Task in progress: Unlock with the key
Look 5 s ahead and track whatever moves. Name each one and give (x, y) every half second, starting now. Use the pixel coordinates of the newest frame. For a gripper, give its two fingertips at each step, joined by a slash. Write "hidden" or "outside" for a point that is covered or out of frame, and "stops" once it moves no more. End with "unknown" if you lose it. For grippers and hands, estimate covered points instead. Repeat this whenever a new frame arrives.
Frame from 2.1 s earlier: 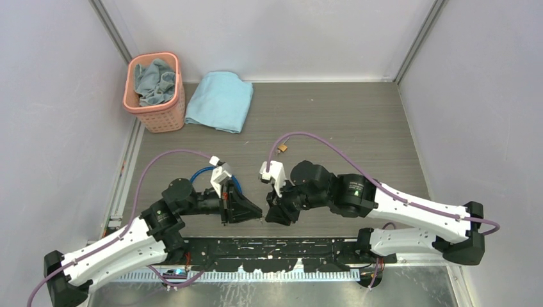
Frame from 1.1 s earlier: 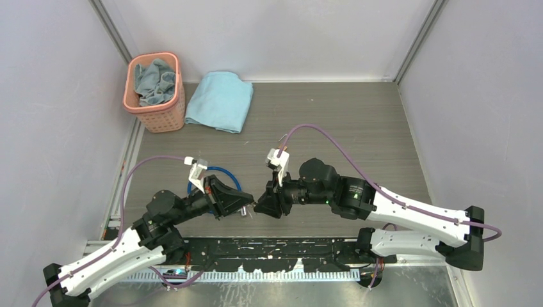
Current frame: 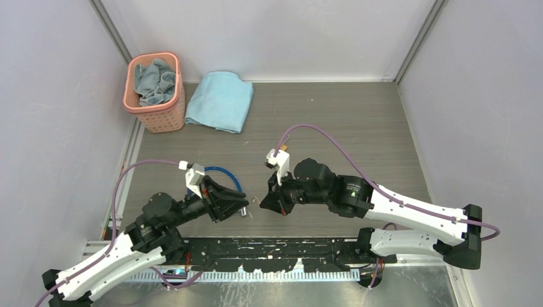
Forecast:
small metal key: (256, 201) (260, 205) (263, 215) (263, 216) (264, 221) (263, 223) (263, 224) (263, 223) (263, 221) (256, 210) (242, 197)
robot's left gripper: (246, 194)/(249, 200) (255, 202)/(258, 213) (261, 209)/(261, 219) (264, 208)/(263, 219) (269, 216)/(265, 227) (265, 220)/(264, 225) (264, 219)/(263, 224) (264, 220)/(264, 221) (263, 217)/(263, 218) (255, 206)/(255, 207) (238, 193)/(238, 193)
robot's right gripper: (261, 204)/(261, 204) (265, 209)/(265, 209) (268, 216)/(268, 216) (268, 217)/(268, 217) (267, 221)/(267, 221) (267, 222)/(267, 222) (269, 222)/(269, 222) (270, 222)/(270, 222) (269, 220)/(270, 218) (265, 210)/(276, 190) (260, 181)/(281, 171)

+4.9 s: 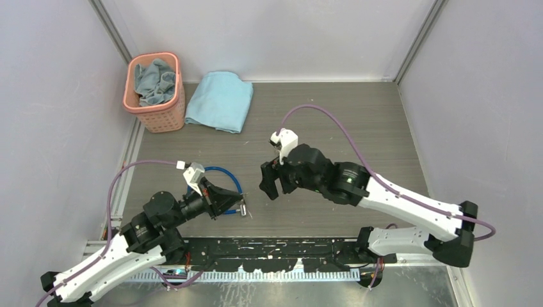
small metal key: (244, 198) (231, 193) (218, 191) (209, 190) (206, 189) (205, 189) (205, 189) (206, 190) (219, 189) (240, 192) (253, 198)
blue cable lock: (217, 192) (217, 192) (217, 192) (217, 192) (217, 192) (215, 192) (219, 191) (240, 182) (261, 168) (266, 162) (262, 169)
robot's left gripper: (242, 194)/(242, 195) (228, 192)/(228, 192) (216, 189)/(216, 190) (206, 188)/(207, 188) (202, 188)/(203, 188) (201, 187)/(202, 188) (201, 188)/(202, 188) (202, 188)/(203, 188) (216, 187)/(217, 187) (239, 190)/(240, 191) (252, 193)/(253, 193)
robot's right gripper: (261, 185)/(280, 171) (255, 176)/(275, 172) (244, 186)/(265, 184) (235, 196)/(255, 193) (229, 201)/(248, 198) (237, 201)/(242, 200) (243, 199)/(248, 198) (262, 185)/(267, 184) (283, 171)/(287, 171) (286, 168)/(291, 169) (277, 179)/(281, 182)

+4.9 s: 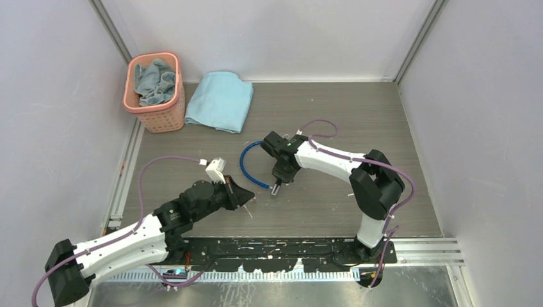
small metal key: (255, 198) (242, 199) (234, 201) (230, 202) (228, 202) (226, 203) (226, 205) (226, 206) (226, 207) (230, 209) (236, 209)
blue cable lock: (263, 168) (257, 173) (255, 175) (255, 176) (255, 176) (257, 177) (273, 192) (279, 198) (279, 198) (283, 198) (280, 192)
robot's left gripper: (252, 193)/(253, 193) (239, 193)/(239, 193) (231, 199)/(232, 199) (227, 200)/(227, 200) (225, 200)/(225, 200) (224, 201)/(224, 201) (222, 201)/(223, 201) (222, 203)/(223, 202) (223, 204)/(224, 204) (227, 205)/(228, 205) (236, 206)/(237, 206)
robot's right gripper: (280, 179)/(284, 181) (267, 187)/(270, 189) (260, 192)/(278, 192) (264, 203)/(275, 191) (268, 200)/(269, 186) (262, 206)/(262, 194) (256, 217)/(256, 211) (265, 234)/(265, 216) (257, 229)/(258, 221) (260, 227)/(261, 219) (256, 213)/(257, 204)

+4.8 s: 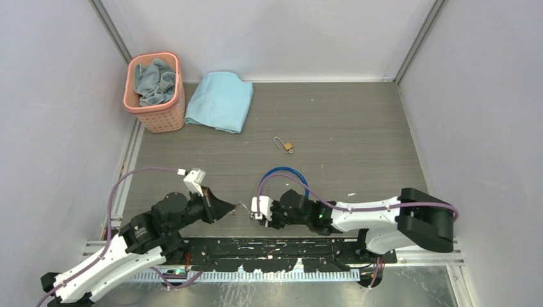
blue cable lock: (282, 193) (279, 191) (276, 188) (272, 185) (271, 184) stops
robot's right gripper: (259, 220)/(259, 212) (255, 210)/(256, 201) (255, 211)/(256, 203) (256, 212)/(257, 204) (255, 212)/(256, 204) (255, 210)/(256, 202) stops

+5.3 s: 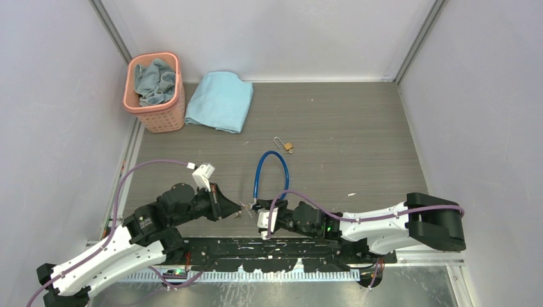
small metal key: (242, 209) (244, 209) (245, 209) (247, 209) (248, 210) (252, 211) (260, 213) (258, 207) (256, 203) stops
blue cable lock: (271, 181) (271, 181) (271, 181) (271, 182) (273, 183) (276, 187) (282, 188) (278, 188) (277, 185) stops
robot's left gripper: (239, 206)/(240, 206) (241, 206)/(241, 206) (242, 206)/(243, 206) (244, 206)/(244, 206) (245, 206)/(246, 207) (250, 208)/(250, 208) (259, 209)/(259, 209) (253, 201)/(257, 208) (253, 195)/(257, 199) stops
robot's right gripper: (255, 208)/(256, 200) (255, 209)/(257, 201) (255, 209)/(256, 201) (255, 210)/(256, 202) (256, 210)/(257, 203) (260, 214)/(261, 206) (267, 216)/(268, 208) (263, 212)/(265, 204) (261, 207)/(263, 199) stops

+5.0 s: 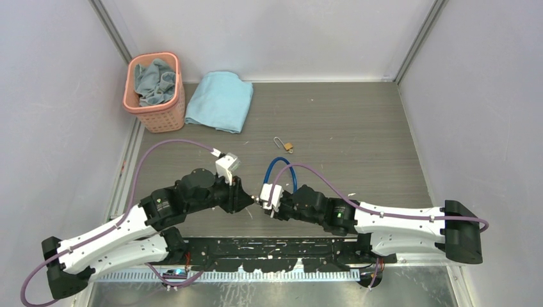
small metal key: (254, 199) (256, 202) (258, 203) (257, 207) (253, 213) (253, 215) (252, 217) stops
blue cable lock: (279, 182) (279, 183) (280, 185) (274, 190) (266, 196) stops
robot's left gripper: (249, 197)/(253, 200) (253, 197)/(254, 198) (256, 198)/(257, 199) (255, 203)/(256, 205) (252, 211)/(251, 213) (251, 211)/(251, 213) (250, 217)/(250, 218) stops
robot's right gripper: (261, 205)/(264, 197) (262, 207)/(264, 199) (265, 209)/(267, 201) (263, 211)/(264, 203) (260, 218)/(259, 209) (260, 217)/(261, 204) (264, 197)/(275, 183) (257, 196)/(270, 192) (252, 200)/(264, 200) (249, 207)/(257, 207) (252, 210)/(253, 210)

